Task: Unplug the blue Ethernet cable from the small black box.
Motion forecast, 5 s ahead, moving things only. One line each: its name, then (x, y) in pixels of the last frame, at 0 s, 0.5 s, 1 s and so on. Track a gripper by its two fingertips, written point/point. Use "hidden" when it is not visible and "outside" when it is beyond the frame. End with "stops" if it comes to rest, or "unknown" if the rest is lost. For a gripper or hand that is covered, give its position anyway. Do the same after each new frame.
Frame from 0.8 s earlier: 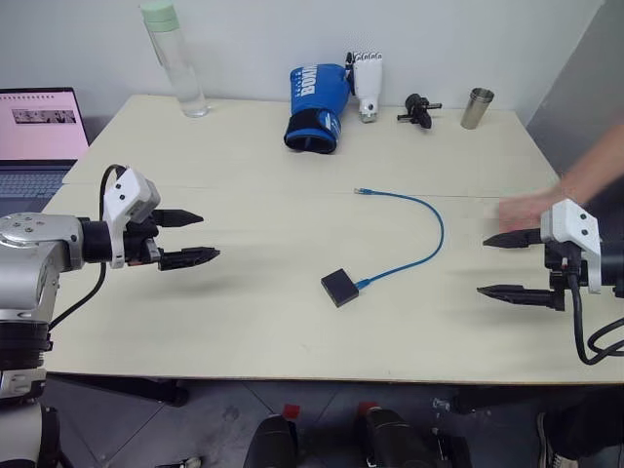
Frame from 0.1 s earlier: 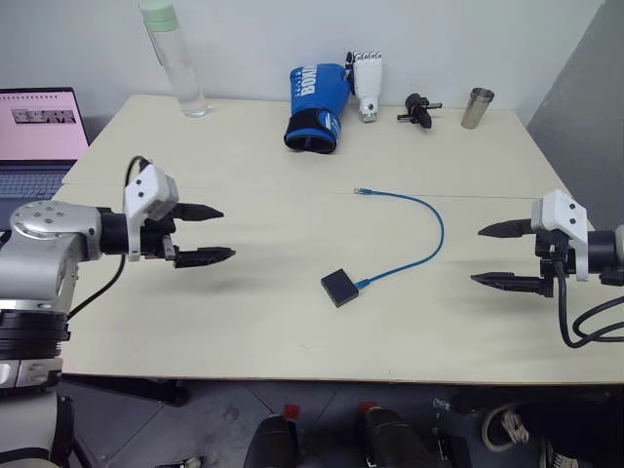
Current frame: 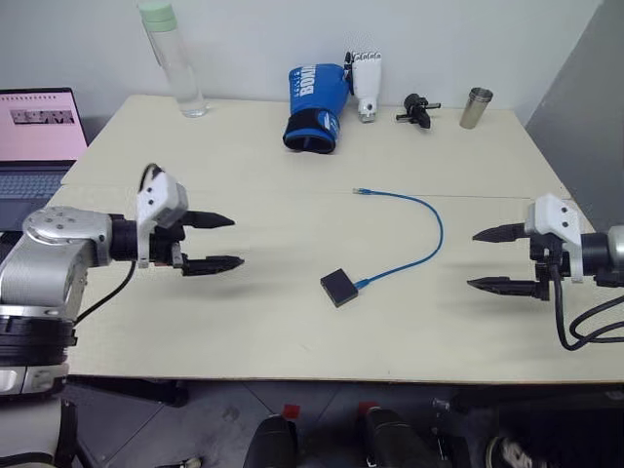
small black box: (339, 288) (339, 288) (339, 288) (339, 288) (367, 233) (394, 178) (371, 161) (352, 174) (349, 177) (341, 184) (341, 184)
blue Ethernet cable: (408, 236) (408, 236) (408, 236) (408, 236) (418, 216) (429, 196) (420, 189) (414, 197) (412, 197) (407, 200) (407, 202)
left gripper: (235, 223)/(245, 261) (251, 243)/(262, 284) (267, 263)/(280, 307) (280, 278)/(294, 323) (287, 238)/(305, 277) (293, 199)/(316, 231) (334, 166)/(356, 192) (352, 166)/(369, 192) (355, 177)/(361, 186) (348, 184)/(353, 192) (349, 184)/(353, 192)
right gripper: (472, 238)/(467, 282) (431, 250)/(430, 287) (390, 262)/(394, 292) (358, 273)/(364, 293) (388, 230)/(391, 243) (418, 187)/(418, 193) (402, 161)/(401, 169) (383, 175)/(383, 184) (380, 175)/(380, 184) (396, 179)/(390, 209) (386, 165)/(379, 196)

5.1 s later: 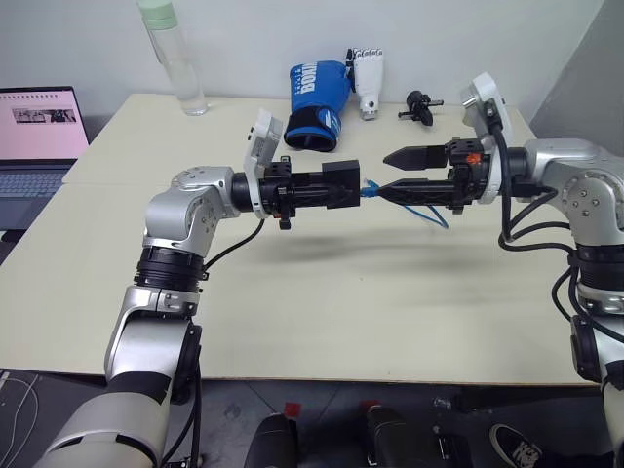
small black box: (341, 184) (343, 178) (343, 178) (342, 178) (339, 180) (333, 184) (330, 186) (329, 186) (314, 182) (266, 175) (263, 196)
blue Ethernet cable: (408, 202) (409, 200) (409, 203) (408, 205) (414, 214) (424, 228) (435, 245) (442, 252) stops
left gripper: (349, 183)/(353, 192) (351, 177)/(355, 186) (351, 177)/(355, 186) (351, 177)/(355, 186) (347, 180)/(351, 189) (341, 183)/(345, 193) (336, 186)/(340, 196) (336, 186)/(340, 196) (320, 182)/(325, 191) (266, 173)/(276, 180) (261, 195)/(275, 200)
right gripper: (382, 161)/(375, 191) (373, 170)/(365, 200) (372, 175)/(364, 197) (370, 180)/(363, 194) (383, 197)/(377, 208) (405, 224)/(400, 232) (420, 254)/(417, 260) (424, 245)/(412, 270) (423, 202)/(410, 238) (392, 185)/(374, 221) (397, 192)/(375, 224)

